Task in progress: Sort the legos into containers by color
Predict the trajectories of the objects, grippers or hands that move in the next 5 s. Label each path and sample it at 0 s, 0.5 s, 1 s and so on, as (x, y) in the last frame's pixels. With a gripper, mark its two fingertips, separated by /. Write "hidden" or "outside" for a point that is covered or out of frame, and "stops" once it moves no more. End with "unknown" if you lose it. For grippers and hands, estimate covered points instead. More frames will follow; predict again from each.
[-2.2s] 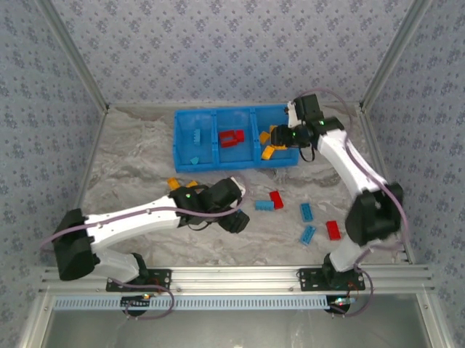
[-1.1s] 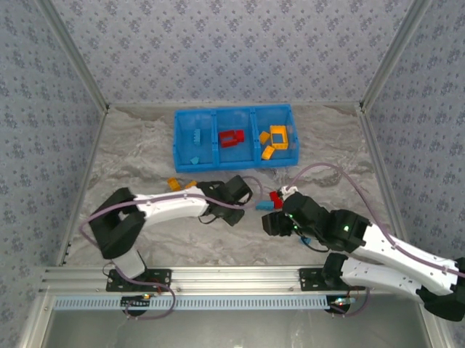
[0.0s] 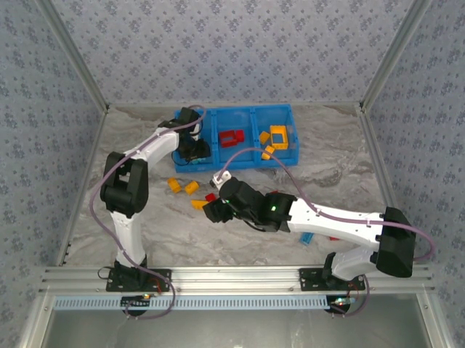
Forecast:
curved orange brick: (199, 204) (199, 204) (199, 204) (199, 204) hidden hidden hidden (282, 153) (279, 153) hidden hidden
robot's left gripper: (197, 158)/(206, 156) (193, 149)/(207, 144) (169, 149)/(185, 147) (145, 202)/(160, 201) (142, 209)/(157, 205) (144, 210)/(159, 206) (167, 200)/(180, 197) (219, 193)/(233, 196) (225, 186)/(240, 190) (222, 185)/(238, 189) (203, 197)/(220, 196)
robot's right gripper: (207, 206)/(222, 196) (212, 198)/(228, 188) (231, 195)/(249, 180) (200, 210)/(210, 194) (197, 211)/(204, 196) (197, 208)/(201, 200) (217, 186)/(222, 181) (278, 148)/(284, 148) (275, 147)/(280, 147) (266, 149)/(279, 149) (260, 144)/(277, 141)

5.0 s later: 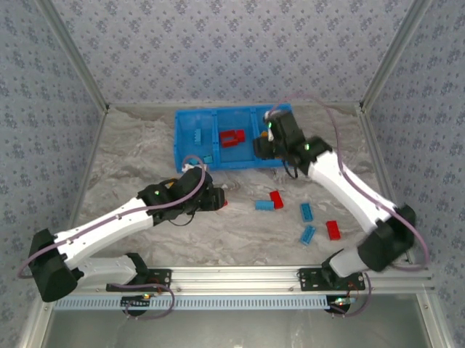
small red brick: hidden hidden (211, 199) hidden hidden hidden (235, 158) stops
robot's left gripper: (202, 198)/(220, 196) (196, 205)/(212, 197) (201, 202)/(215, 194) (206, 200)/(213, 195) (218, 166)/(226, 163) (232, 148)/(240, 147) (227, 152)/(237, 151) (227, 143)/(242, 143) (175, 155)/(197, 151) (125, 203)/(146, 196) (122, 207)/(142, 200)
robot's right gripper: (259, 145)/(276, 142) (235, 221)/(251, 209) (233, 221)/(249, 210) (233, 221)/(249, 210) (246, 196)/(265, 189) (252, 168)/(272, 165) (251, 169)/(271, 166) (255, 172)/(275, 169) (216, 199)/(236, 187) (187, 203)/(207, 189) (187, 193)/(200, 183)

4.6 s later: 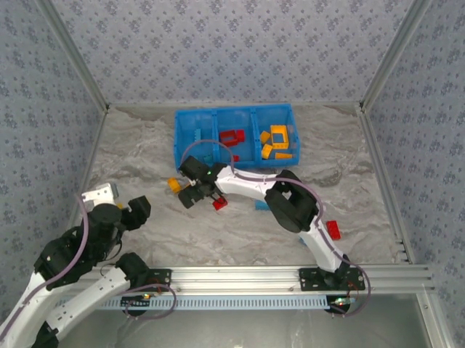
orange brick: (192, 187) hidden hidden hidden hidden (286, 154) stops
robot's left gripper: (123, 205)/(144, 198) (122, 207)/(142, 200) (143, 200)/(163, 196) (215, 190)/(233, 194) (248, 190)/(267, 200) (246, 189)/(265, 199) (218, 191)/(237, 197) (209, 198)/(225, 206) (218, 200)/(226, 205) (224, 188)/(231, 191) (234, 142)/(241, 144)
robot's right gripper: (187, 200)/(207, 186) (187, 191)/(199, 183) (205, 194)/(214, 188) (266, 159)/(277, 158) (277, 151)/(287, 151) (271, 153)/(287, 152) (268, 156)/(286, 153) (253, 225)/(270, 216) (251, 225)/(269, 217) (253, 213)/(271, 205) (244, 175)/(265, 170)

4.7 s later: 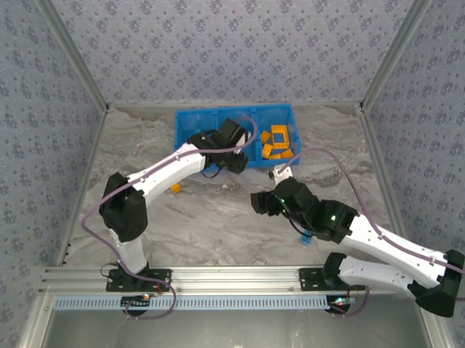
orange brick: (174, 185) hidden hidden hidden hidden hidden hidden hidden (214, 157) hidden hidden
robot's left gripper: (234, 161)/(241, 164) (232, 143)/(239, 144) (228, 149)/(240, 152) (201, 136)/(218, 135) (128, 205)/(145, 199) (120, 214)/(136, 208) (121, 214)/(137, 208) (140, 207)/(156, 204) (199, 187)/(215, 190) (228, 179)/(244, 184) (262, 169)/(279, 178)
robot's right gripper: (254, 194)/(274, 189) (242, 173)/(263, 168) (247, 174)/(268, 169) (227, 189)/(246, 180) (173, 205)/(192, 192) (169, 196)/(186, 185) (170, 190)/(180, 183) (178, 191)/(185, 185) (255, 155)/(264, 154) (271, 137)/(280, 137) (264, 125)/(272, 127)

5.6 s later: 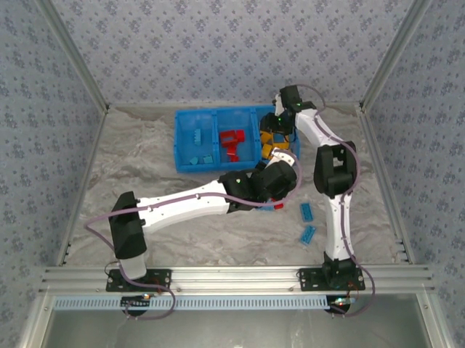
long blue brick: (264, 205) (264, 205) (264, 205) hidden (264, 205) hidden hidden hidden hidden hidden (206, 142)
robot's left gripper: (268, 169)/(286, 178) (257, 171)/(273, 174) (258, 187)/(273, 188) (255, 194)/(266, 207) (261, 201)/(266, 212) (259, 206)/(262, 211) (211, 153)/(217, 155) (199, 143)/(204, 142) (201, 147)/(210, 144) (193, 135)/(206, 131) (205, 171)/(222, 174)
robot's right gripper: (263, 128)/(274, 130) (289, 129)/(305, 131) (301, 196)/(319, 196) (307, 197)/(329, 200) (308, 202)/(330, 206) (306, 202)/(328, 206) (270, 194)/(289, 190) (226, 182)/(244, 174) (219, 181)/(237, 174) (208, 180)/(226, 170) (264, 183)/(286, 181)

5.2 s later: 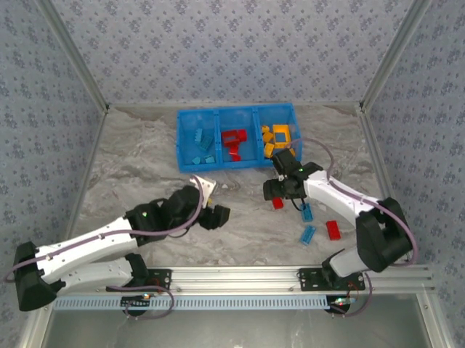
long red brick: (276, 199) (276, 199) hidden hidden (246, 149) (250, 151) stops
robot's left gripper: (210, 201)/(227, 208) (216, 210)/(233, 218) (204, 197)/(223, 204) (203, 176)/(224, 183) (208, 176)/(229, 184) (210, 177)/(230, 183) (255, 193)/(271, 196) (292, 207)/(310, 207) (296, 214)/(314, 213) (297, 214)/(310, 214) (282, 211)/(290, 211)
robot's right gripper: (270, 194)/(292, 192) (271, 203)/(283, 201) (262, 191)/(269, 190) (239, 148)/(247, 146) (239, 149)/(251, 147) (241, 136)/(257, 134) (297, 175)/(316, 175) (319, 197)/(338, 200) stops

